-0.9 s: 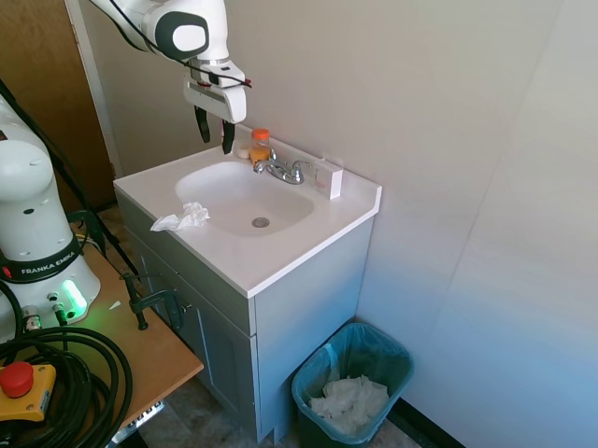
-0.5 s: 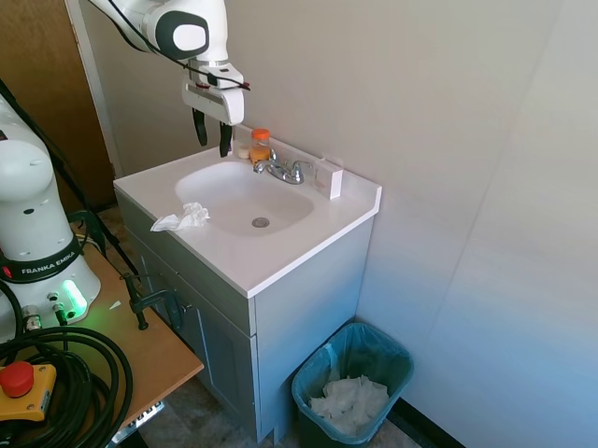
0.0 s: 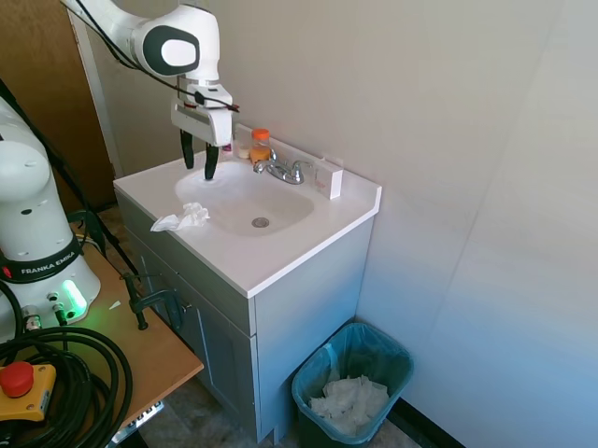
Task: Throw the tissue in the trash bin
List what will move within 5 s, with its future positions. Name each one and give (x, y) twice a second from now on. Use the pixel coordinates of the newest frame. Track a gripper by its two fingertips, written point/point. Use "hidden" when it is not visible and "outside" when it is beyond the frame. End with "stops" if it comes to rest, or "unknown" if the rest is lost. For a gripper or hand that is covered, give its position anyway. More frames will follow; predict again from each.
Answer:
crumpled white tissue: (182, 218) (182, 218) (181, 219) (179, 219) (180, 216) (184, 205) (200, 176) (274, 143) (345, 193) (364, 246) (363, 259)
robot gripper with black fingers: (190, 169)/(208, 180) (192, 195)/(210, 208) (193, 202)/(208, 214) (193, 207)/(205, 218) (195, 209)/(204, 218) (201, 201)/(208, 207) (218, 174)/(223, 178) (296, 142)/(299, 146) (367, 195)/(369, 199) (385, 249)/(387, 254) (383, 262)/(385, 267)

